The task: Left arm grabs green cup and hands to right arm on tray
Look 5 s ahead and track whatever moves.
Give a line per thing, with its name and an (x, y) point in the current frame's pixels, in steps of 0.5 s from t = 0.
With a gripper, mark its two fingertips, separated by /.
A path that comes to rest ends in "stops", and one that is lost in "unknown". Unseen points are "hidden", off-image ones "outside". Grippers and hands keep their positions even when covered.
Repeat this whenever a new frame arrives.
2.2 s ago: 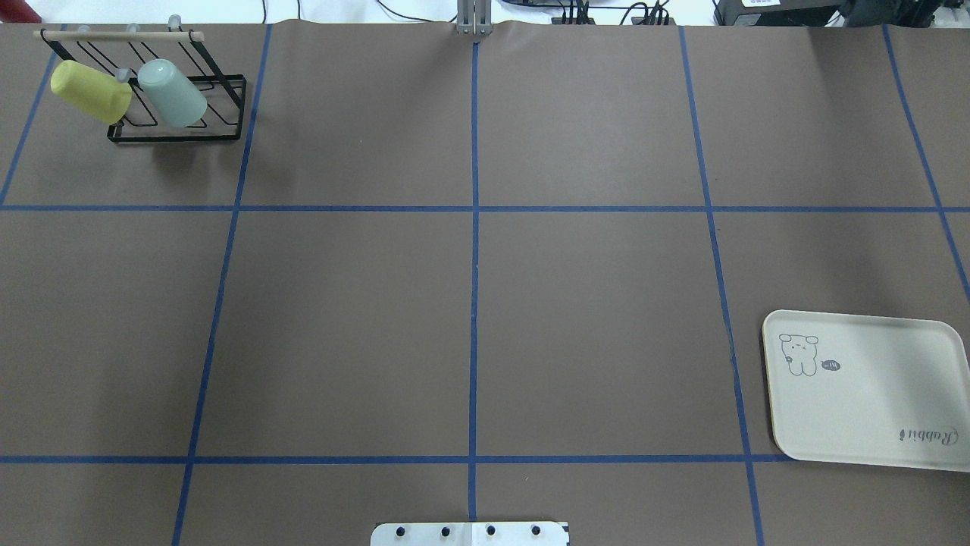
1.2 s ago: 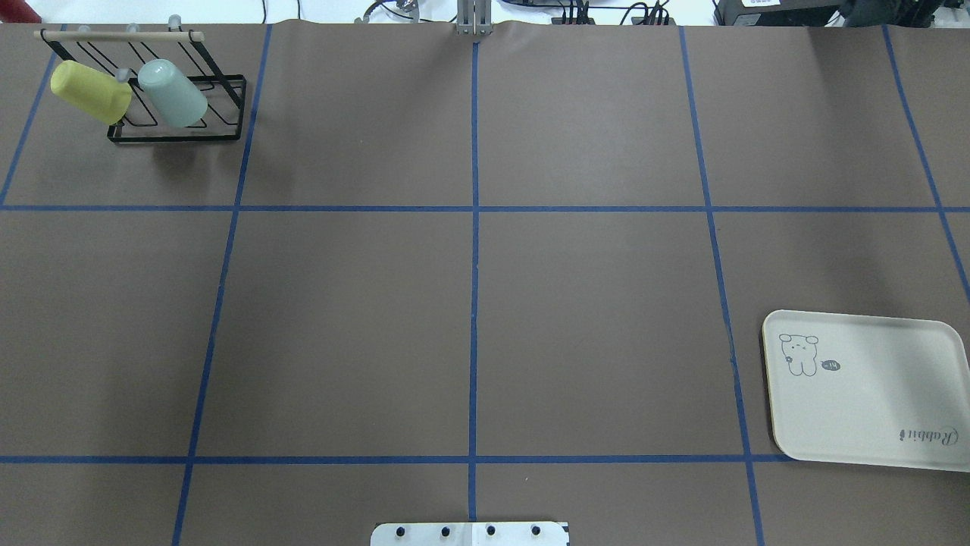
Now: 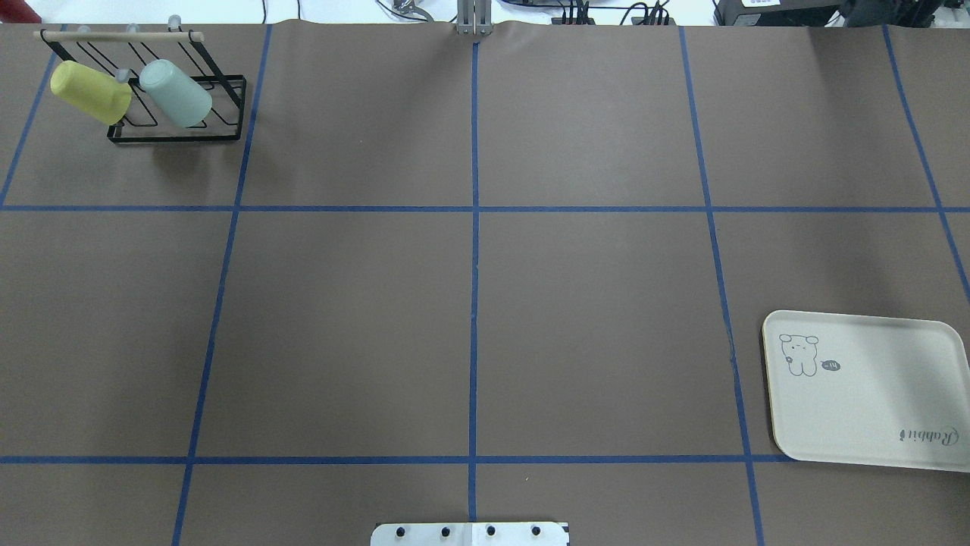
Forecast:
pale green cup: (174, 92) (174, 92) (174, 92) (174, 92) (174, 92) (174, 92) (174, 92) (177, 91) (176, 73) (165, 54) (157, 40)
robot's left gripper: outside outside/(55, 127) (99, 98)/(157, 100) (121, 99)/(177, 103) (131, 90)/(185, 95) (132, 87)/(184, 92) (135, 81)/(183, 87) (141, 80)/(182, 85) (141, 59)/(181, 65) (129, 37)/(171, 43) (113, 21)/(158, 27)

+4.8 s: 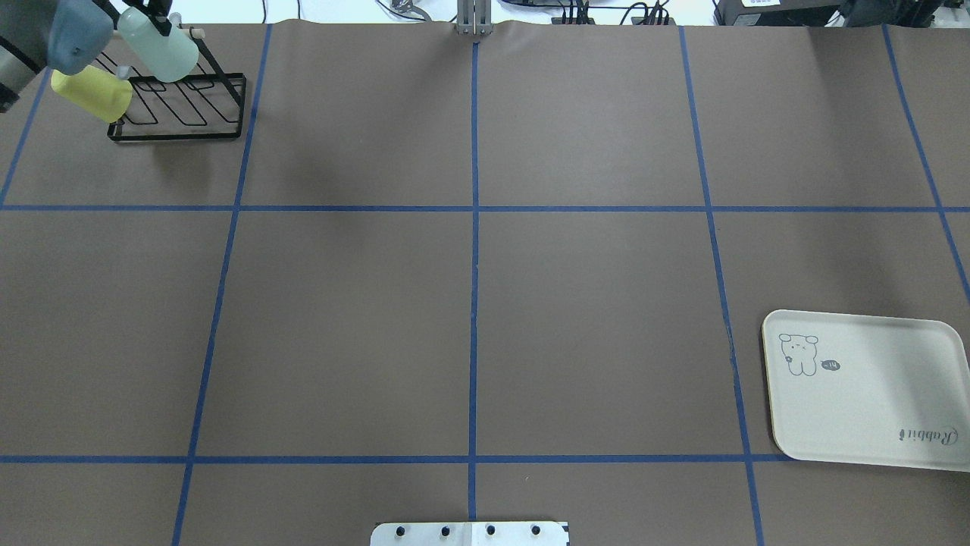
pale green cup: (158, 44) (166, 37) (221, 39) (287, 58) (332, 62) (368, 60) (399, 62) (426, 66) (463, 83) (512, 90) (561, 98)
robot's left gripper: (119, 26)/(162, 32) (119, 15)/(166, 20) (176, 27)/(221, 15) (240, 55)/(286, 29) (278, 69)/(319, 32) (315, 72)/(350, 25) (369, 82)/(394, 23) (394, 106)/(403, 35) (442, 147)/(447, 69) (495, 166)/(501, 87) (515, 159)/(520, 77)
robot's right gripper: outside outside outside (916, 170)/(959, 171) (846, 142)/(884, 158) (764, 116)/(799, 150) (713, 99)/(745, 144) (643, 75)/(663, 138) (625, 83)/(624, 154) (614, 103)/(605, 175) (617, 120)/(605, 191)

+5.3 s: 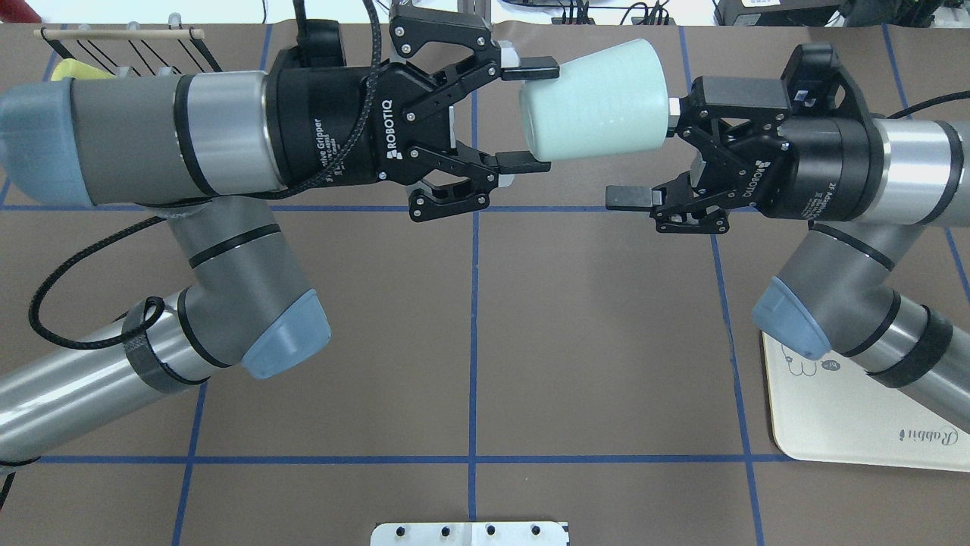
pale green cup: (594, 103) (625, 111) (628, 123) (630, 126) (664, 145) (736, 185) (808, 210) (881, 235) (898, 266) (908, 297) (915, 328)
robot's left gripper: (552, 154)/(561, 71) (583, 162)/(594, 78) (582, 165)/(593, 87) (554, 178)/(568, 71) (467, 174)/(476, 77) (397, 170)/(416, 100) (391, 170)/(416, 104) stops
robot's right gripper: (618, 126)/(605, 195) (613, 132)/(601, 191) (599, 157)/(597, 169) (601, 160)/(601, 163) (638, 158)/(637, 161) (742, 218)/(742, 221) (852, 243)/(852, 245) (887, 250)/(889, 252) (903, 272)/(905, 272) (912, 288)/(915, 288) (925, 334)/(928, 334)

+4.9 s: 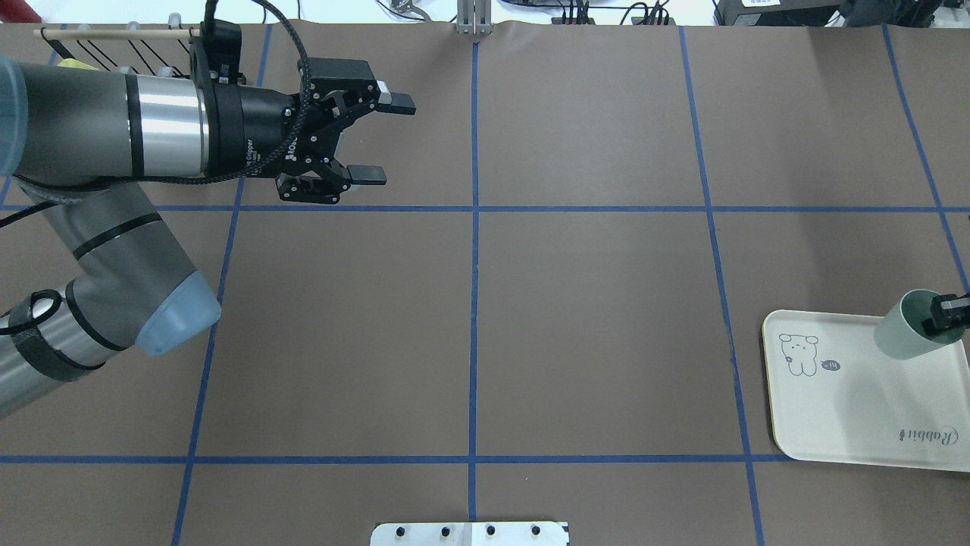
pale green cup: (917, 325) (904, 349) (897, 355) (890, 359) stops
robot's left gripper: (386, 173)/(413, 108) (385, 176)/(414, 113) (382, 175)/(413, 117) (383, 177)/(415, 119) (383, 174)/(416, 115) (354, 150)/(388, 91) (218, 121)/(260, 89) (20, 122)/(79, 124) outside outside outside
robot's right gripper: (925, 329)/(928, 328) (910, 355)/(913, 354) (905, 360)/(907, 360) (896, 363)/(903, 362) (892, 362)/(919, 357) (949, 314)/outside outside outside outside outside outside

